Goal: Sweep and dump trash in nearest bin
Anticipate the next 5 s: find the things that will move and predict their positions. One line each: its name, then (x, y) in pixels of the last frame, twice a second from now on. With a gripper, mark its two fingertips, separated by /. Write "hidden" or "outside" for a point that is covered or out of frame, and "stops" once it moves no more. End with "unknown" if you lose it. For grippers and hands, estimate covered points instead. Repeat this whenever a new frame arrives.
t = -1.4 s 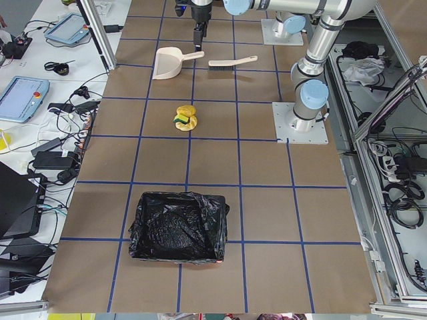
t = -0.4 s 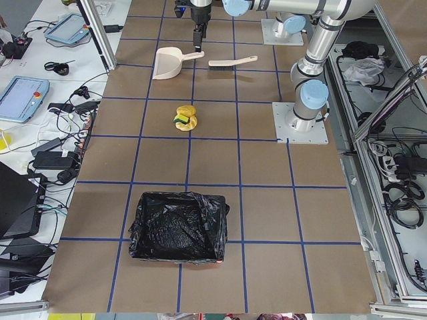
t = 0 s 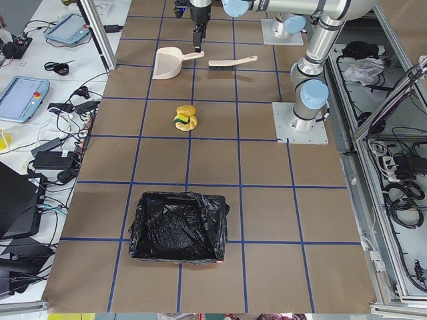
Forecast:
robot's left gripper: (198, 53)/(202, 39) (199, 54)/(203, 41) (201, 56)/(204, 42) (196, 59)/(197, 46) (186, 63)/(187, 50) (177, 62)/(179, 49) (175, 57)/(177, 46) (176, 59)/(178, 47) (185, 62)/(186, 50) (192, 64)/(193, 53) (193, 62)/(194, 55)
robot's right gripper: outside outside outside outside outside (231, 31)/(228, 22) (241, 56)/(237, 46) (245, 62)/(242, 53) (247, 64)/(245, 56) (248, 64)/(246, 57) (247, 63)/(246, 60)

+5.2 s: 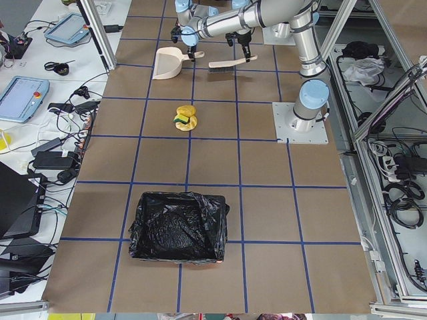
beige dustpan: (172, 62) (170, 61) (168, 61) (165, 69) (161, 77) (164, 91) (171, 108) (178, 125) (181, 138) (183, 150) (183, 149)
robot's left gripper: (194, 62)/(195, 55) (194, 60)/(195, 56) (190, 62)/(191, 58) (181, 73)/(183, 69) (180, 84)/(184, 80) (179, 99)/(185, 96) (178, 121)/(186, 119) (177, 144)/(184, 144) (175, 164)/(183, 164) (178, 170)/(185, 170) (178, 170)/(185, 170)
robot's right gripper: (247, 62)/(246, 60) (247, 62)/(247, 59) (248, 61)/(248, 59) (242, 61)/(245, 58) (238, 62)/(241, 60) (232, 72)/(235, 69) (228, 83)/(231, 80) (226, 91)/(229, 88) (224, 99)/(227, 96) (219, 113)/(222, 110) (219, 117)/(222, 114)

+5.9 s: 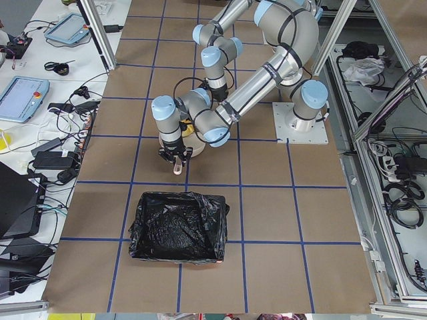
beige hand brush: hidden hidden hidden hidden (195, 99) hidden hidden hidden hidden (199, 79) (208, 68)
curved croissant: (187, 130) (188, 135) (188, 140) (189, 142) (189, 142) (189, 142) (189, 142) (190, 143) (189, 142) (188, 142) hidden
robot's right gripper: (225, 119)/(226, 115) (226, 119)/(225, 116) (228, 116)/(226, 114) (223, 110)/(224, 107) (206, 108)/(209, 105) (198, 116)/(200, 113) (207, 117)/(206, 114) (209, 117)/(208, 115) (210, 106)/(210, 103) (214, 86)/(214, 83) (228, 63)/(228, 60)

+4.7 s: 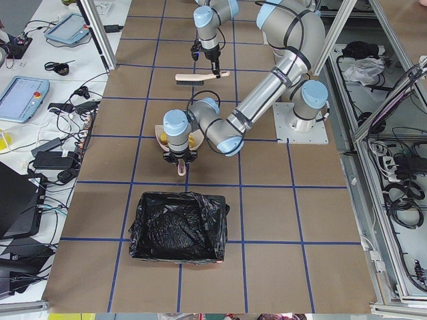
beige dustpan: (179, 142) (180, 145) (181, 153) (180, 164) (179, 186) (177, 212) (175, 239) (174, 246) (172, 252) (168, 245) (153, 222)
beige hand brush: (199, 79) (212, 64) (218, 59) (219, 61) stops
oval golden bread roll: (167, 137) (167, 139) (166, 146) (163, 157) (164, 175) (166, 196) (168, 217) (181, 216) (193, 214) stops
yellow-green sponge: hidden (175, 147) hidden hidden hidden hidden (169, 232) hidden hidden hidden hidden
curved croissant: (188, 141) hidden hidden (192, 167) hidden hidden hidden hidden (203, 239) stops
robot's left gripper: (178, 165)/(185, 165) (182, 169)/(190, 168) (187, 174)/(195, 172) (182, 190)/(191, 188) (177, 222)/(187, 222) (181, 257)/(192, 257) (172, 278)/(184, 277) (166, 287)/(178, 287) (162, 275)/(175, 275) (158, 268)/(170, 270) (144, 247)/(156, 249)
robot's right gripper: (218, 78)/(218, 75) (232, 59)/(232, 56) (235, 60)/(236, 57) (237, 62)/(237, 60) (237, 63)/(237, 60) (236, 64)/(236, 61) (232, 63)/(234, 58) (217, 54)/(221, 45) (207, 28)/(212, 20) (214, 12)/(219, 5) outside

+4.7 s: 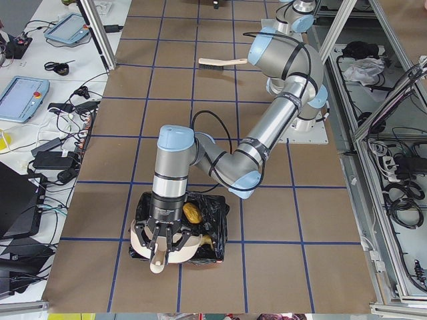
beige dustpan: (166, 243) (147, 213) (137, 176) (132, 135) (127, 95) (139, 79) (149, 70) (156, 64) (159, 61) stops
robot's left gripper: (153, 263)/(166, 265) (140, 237)/(152, 239) (120, 186)/(131, 187) (127, 132)/(136, 132) (151, 104)/(158, 101) (167, 83)/(171, 79) (175, 71)/(178, 66) (181, 62)/(183, 58) (179, 55)/(181, 51) (180, 53)/(181, 49) (182, 57)/(183, 53)
robot's right gripper: (215, 10)/(219, 2) outside outside stops

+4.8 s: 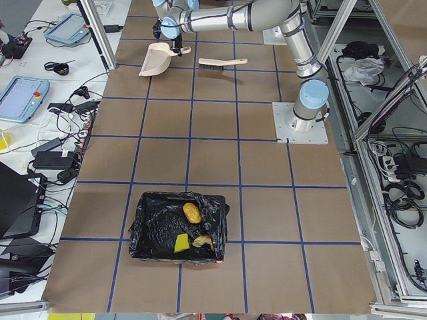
beige dustpan: (159, 59) (161, 59) (163, 60) (165, 60) stops
robot's left gripper: (181, 56)/(182, 52) (183, 57)/(184, 52) (184, 57)/(185, 52) (186, 55)/(186, 51) (187, 57)/(187, 52) (185, 59)/(187, 47) (184, 53)/(186, 42) (185, 55)/(187, 45) (192, 57)/(193, 46) (203, 48)/(204, 37) (215, 43)/(217, 32)

